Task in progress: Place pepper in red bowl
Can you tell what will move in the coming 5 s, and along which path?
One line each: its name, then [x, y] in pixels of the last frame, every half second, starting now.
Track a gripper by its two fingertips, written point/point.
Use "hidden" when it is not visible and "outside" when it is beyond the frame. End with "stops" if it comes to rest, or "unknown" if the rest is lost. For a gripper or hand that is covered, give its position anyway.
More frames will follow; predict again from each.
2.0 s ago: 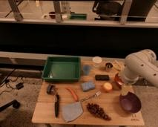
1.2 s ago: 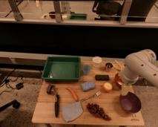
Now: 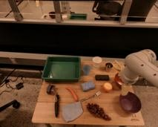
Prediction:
robot's right gripper: [124, 92]/[119, 74] [124, 92]/[119, 74] [124, 92]/[119, 74] [120, 94]/[114, 76] [107, 96]/[100, 78] [101, 97]/[94, 79] [101, 97]/[94, 79] [95, 100]/[87, 83] [87, 102]/[79, 86] [82, 103]/[74, 87] [81, 102]/[71, 87]

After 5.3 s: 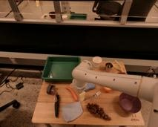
robot's right gripper: [81, 100]/[70, 86] [82, 100]/[69, 88] [80, 99]/[66, 89] [78, 99]/[64, 89] [80, 98]/[65, 89] [81, 98]/[67, 89] [81, 99]/[66, 91] [79, 99]/[64, 91] [79, 95]/[64, 88] [81, 96]/[67, 89] [81, 97]/[66, 90]

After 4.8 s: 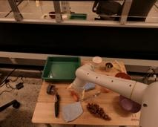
orange-red chili pepper: [74, 94] [74, 94] [74, 94] [73, 94] [73, 94] [72, 93] [71, 93] [74, 92] [77, 91] [81, 87] [86, 82]
robot's right gripper: [81, 97]/[66, 90] [80, 98]/[65, 91] [80, 98]/[65, 92] [79, 98]/[64, 93] [76, 98]/[68, 96] [75, 98]/[67, 96] [73, 98]/[67, 96] [75, 97]/[70, 96] [77, 95]/[73, 93] [80, 91]/[75, 89] [82, 87]/[77, 85]

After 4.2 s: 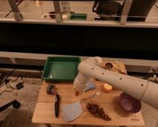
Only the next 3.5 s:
orange-red chili pepper: [78, 90] [83, 85] [88, 81] [94, 76] [94, 76] [94, 77] [102, 78] [111, 78]
robot's right gripper: [78, 94]/[73, 92] [80, 89]/[76, 88] [83, 85]/[79, 83] [92, 79]/[89, 77] [92, 80]/[89, 77] [92, 80]/[89, 76] [100, 80]/[97, 76] [108, 79]/[106, 75]

